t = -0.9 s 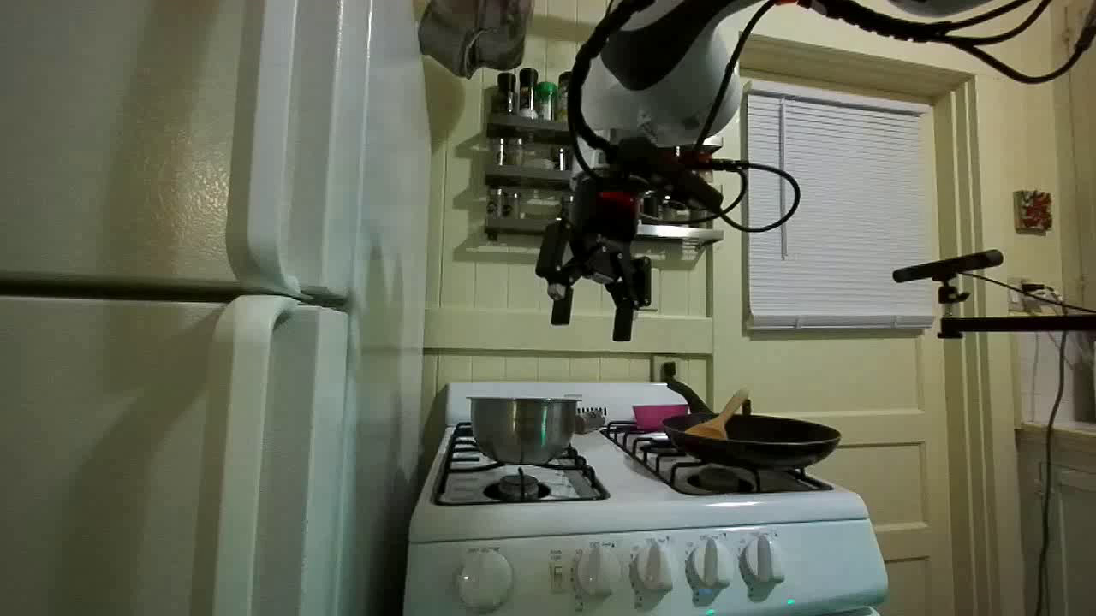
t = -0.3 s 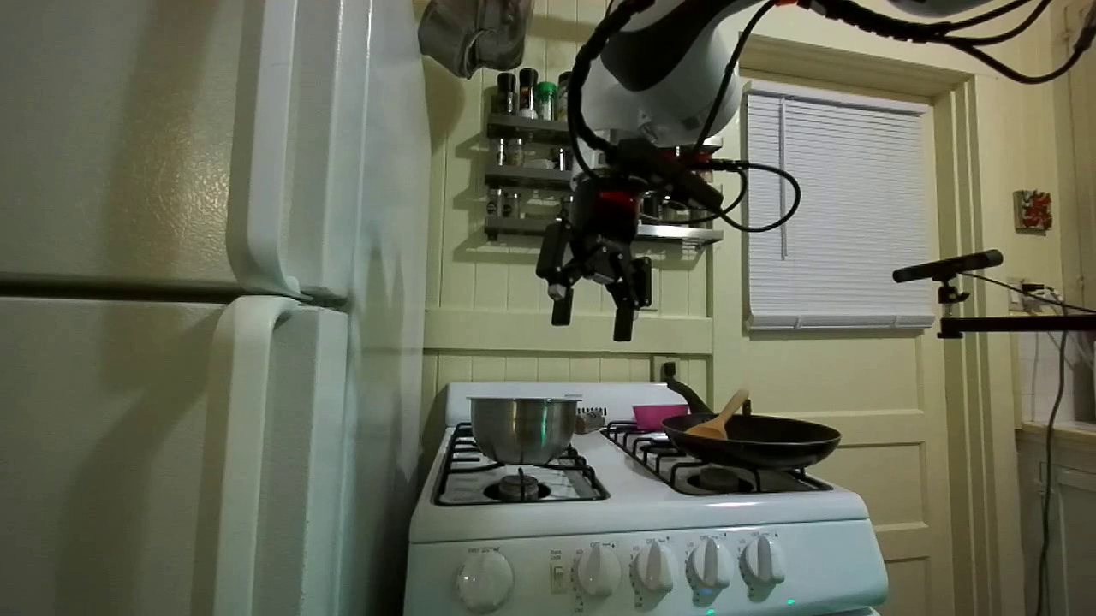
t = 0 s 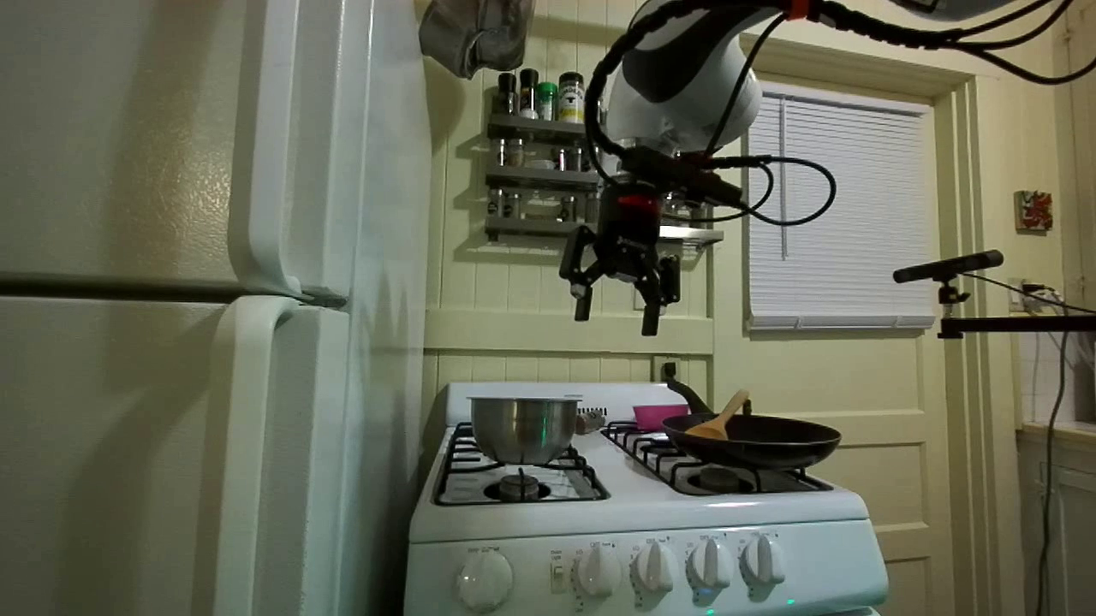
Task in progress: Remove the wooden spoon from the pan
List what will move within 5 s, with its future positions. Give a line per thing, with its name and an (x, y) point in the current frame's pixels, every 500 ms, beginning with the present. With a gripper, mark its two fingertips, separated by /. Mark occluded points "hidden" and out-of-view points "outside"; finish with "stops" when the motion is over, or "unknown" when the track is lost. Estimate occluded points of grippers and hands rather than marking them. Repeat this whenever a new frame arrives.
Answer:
wooden spoon: (719, 418) (719, 418) (719, 418) (719, 418) (719, 418) (719, 418) (719, 418) (719, 418) (722, 420) (723, 422) (700, 393)
gripper: (646, 335)/(584, 322) (734, 341)/(669, 331) (770, 335)/(710, 325) (776, 341)/(716, 332) (778, 370)/(723, 359) (770, 391)/(720, 380) (756, 411)/(720, 402) (740, 420)/(717, 415) (740, 427)/(721, 422) (740, 429)/(728, 427) (721, 386)/(710, 384)

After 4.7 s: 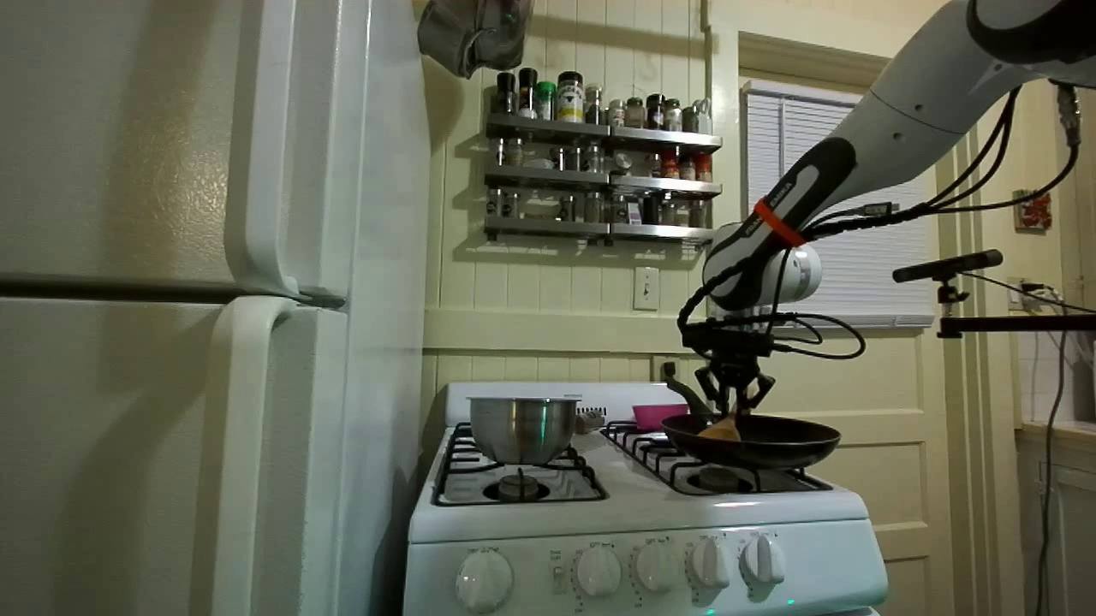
wooden spoon: (723, 423) (689, 378) (656, 334) (643, 374) (639, 397) (625, 412) (618, 434) (619, 450) stops
gripper: (738, 427)/(727, 424) (706, 356)/(695, 354) (650, 331)/(640, 329) (634, 382)/(624, 381) (634, 394)/(624, 393) (618, 413)/(607, 412) (614, 437)/(603, 435) (616, 453)/(606, 452) (624, 454)/(603, 452) (635, 404)/(590, 397) (681, 339)/(633, 342)

